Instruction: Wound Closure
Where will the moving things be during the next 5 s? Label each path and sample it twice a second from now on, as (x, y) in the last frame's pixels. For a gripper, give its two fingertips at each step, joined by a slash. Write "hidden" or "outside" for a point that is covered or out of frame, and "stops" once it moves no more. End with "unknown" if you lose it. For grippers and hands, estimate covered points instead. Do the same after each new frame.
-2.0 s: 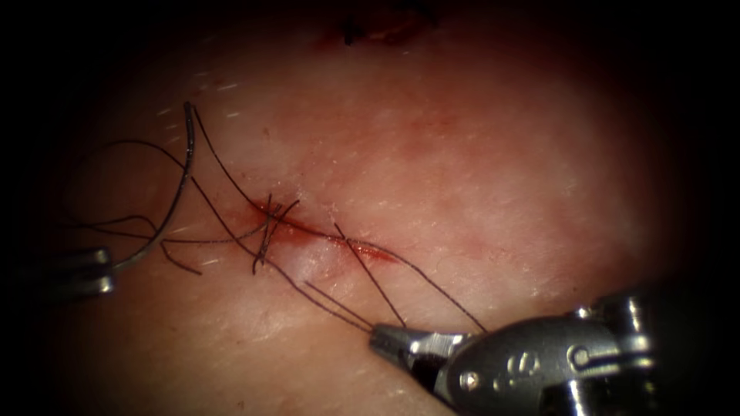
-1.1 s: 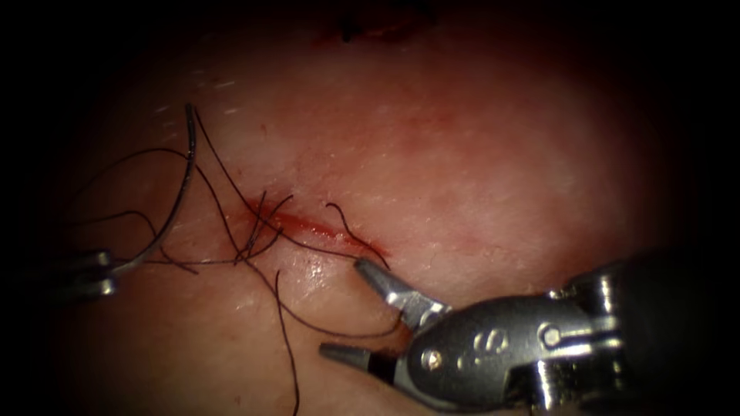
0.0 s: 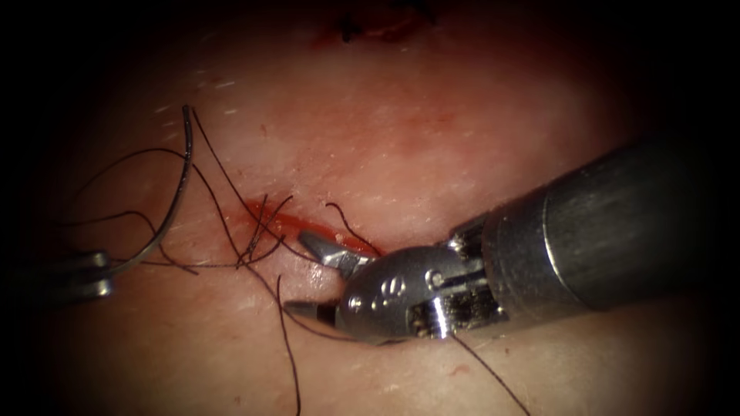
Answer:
curved suture needle: (170, 206) (170, 205) (170, 206) (168, 207) (167, 209) (168, 211) (184, 222) (192, 230) (200, 228) (197, 226) (193, 224)
long black suture thread: (272, 262) (267, 263) (261, 266) (266, 263) (269, 262) (269, 264) (273, 268) (279, 277) (283, 272) stops
left gripper: (108, 260)/(111, 287) (106, 260)/(111, 287) (106, 261)/(110, 288) (103, 261)/(108, 288) (102, 262)/(107, 289) (104, 265)/(107, 293) (120, 277)/(125, 304) (128, 288)/(132, 314) (120, 292)/(125, 320) (118, 290)/(122, 317) (115, 287)/(119, 314)
right gripper: (301, 237)/(283, 306) (277, 246)/(266, 315) (260, 253)/(251, 307) (297, 288)/(292, 316) (330, 319)/(327, 331) (358, 341)/(354, 355) (402, 374)/(399, 389) outside outside outside outside

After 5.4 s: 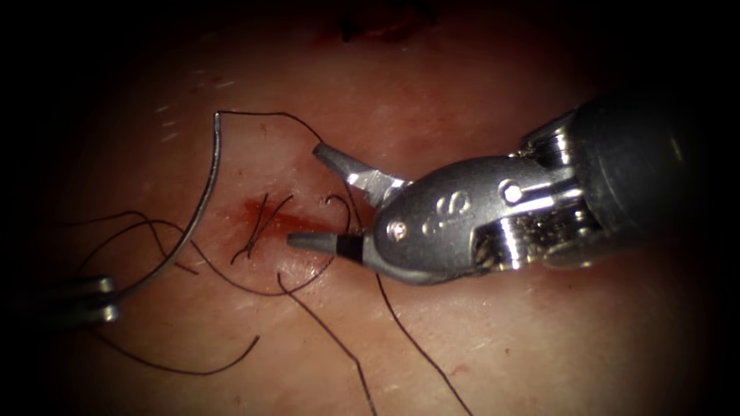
long black suture thread: (281, 269) (280, 272) (279, 274) (280, 274) (281, 274) (315, 270) (359, 265) (373, 265) (369, 268) (366, 270) (362, 273)
right gripper: (316, 149)/(288, 239) (302, 191)/(282, 273) (288, 232)/(276, 306) (282, 254)/(275, 299) (276, 275)/(273, 292) outside outside outside outside outside outside

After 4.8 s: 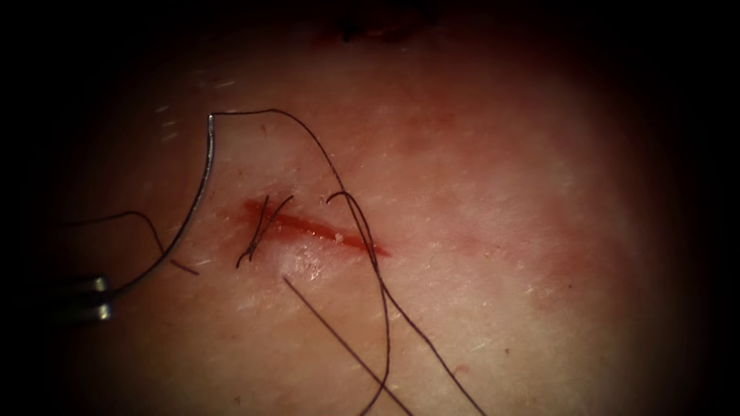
curved suture needle: (186, 223) (187, 224) (190, 218) (233, 160) (393, 33) (539, 50) (592, 95) (600, 116) (600, 116) (600, 116) hidden
long black suture thread: (364, 272) (361, 264) (361, 251) (376, 244) (430, 239) (454, 242) (455, 236) (439, 235) stops
left gripper: (106, 285)/(110, 311) (107, 285)/(110, 311) (112, 278)/(115, 305) (168, 211)/(172, 236) (365, 53)/(369, 71) (524, 79)/(527, 97) (538, 104)/(555, 156) (457, 94)/(499, 222) (390, 159)/(434, 327) (349, 297)/(383, 414) (414, 320)/(460, 414)
right gripper: outside outside outside outside outside outside outside outside outside (516, 23)/(462, 111) (447, 47)/(399, 131)

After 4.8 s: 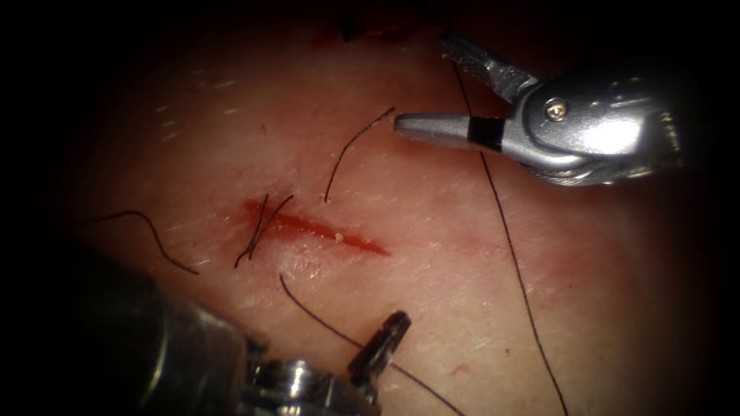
long black suture thread: (439, 235) (439, 235) (439, 235) (437, 237) (429, 237) (408, 237) (384, 236) (368, 233) (358, 233) stops
left gripper: (404, 315)/(445, 414) (430, 326)/(483, 414) (463, 336)/(505, 414) (481, 402)/(493, 414) (429, 349)/(435, 367) (379, 300)/(382, 320) (336, 249)/(338, 270) (321, 187)/(323, 205) (311, 163)/(312, 177) (295, 176)/(296, 191) (290, 197)/(291, 210)
right gripper: (443, 40)/(394, 122) (453, 58)/(407, 143) (459, 64)/(415, 147) (461, 66)/(417, 149) (433, 81)/(389, 167) (366, 127)/(342, 177) (290, 179)/(287, 193) (222, 232)/(220, 245) (183, 280)/(182, 293) (198, 260)/(194, 272) (196, 246)/(192, 258)

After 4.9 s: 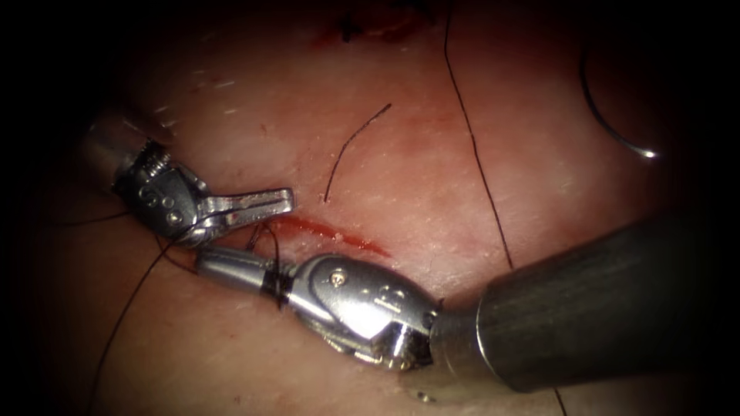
long black suture thread: (358, 238) (358, 240) (361, 240) (367, 238) (370, 237) (371, 237) (374, 237) (372, 234) (364, 227) (356, 220) (353, 217)
left gripper: (293, 194)/(294, 207) (279, 210)/(281, 223) (254, 236)/(254, 250) (245, 310)/(245, 349) (232, 347)/(232, 399) (211, 374)/(213, 389) (256, 384)/(257, 401) (290, 356)/(290, 374) (306, 274)/(306, 289) (323, 191)/(323, 205) (320, 164)/(320, 177)
right gripper: (200, 250)/(197, 261) (178, 231)/(173, 244) (249, 156)/(198, 220) (260, 149)/(210, 211) (269, 145)/(219, 205) (270, 146)/(219, 205) (265, 147)/(212, 207) (252, 157)/(201, 220) (226, 180)/(182, 251) (200, 202)/(163, 281) (213, 183)/(173, 258)

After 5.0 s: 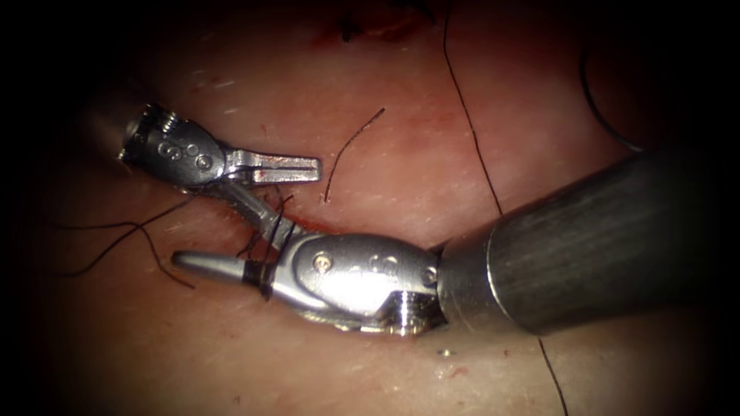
long black suture thread: (353, 217) (356, 221) (356, 223) (361, 223) (358, 219) (356, 218) (355, 218) (352, 213) (341, 199) (340, 191) (353, 191)
left gripper: (320, 164)/(320, 177) (290, 185)/(290, 199) (283, 209)/(283, 222) (297, 217)/(297, 231) (311, 213)/(311, 227) (318, 212)/(318, 226) (304, 203)/(304, 217) (287, 164)/(287, 177) (316, 80)/(316, 92) (334, 30)/(334, 42) outside
right gripper: (213, 183)/(173, 258) (306, 164)/(252, 225) (314, 162)/(256, 191) (361, 150)/(296, 174) (357, 118)/(292, 133) (354, 105)/(294, 115) (340, 121)/(302, 130) (312, 146)/(302, 152) (293, 190)/(283, 196) (278, 228)/(267, 235) (269, 257)/(258, 263)

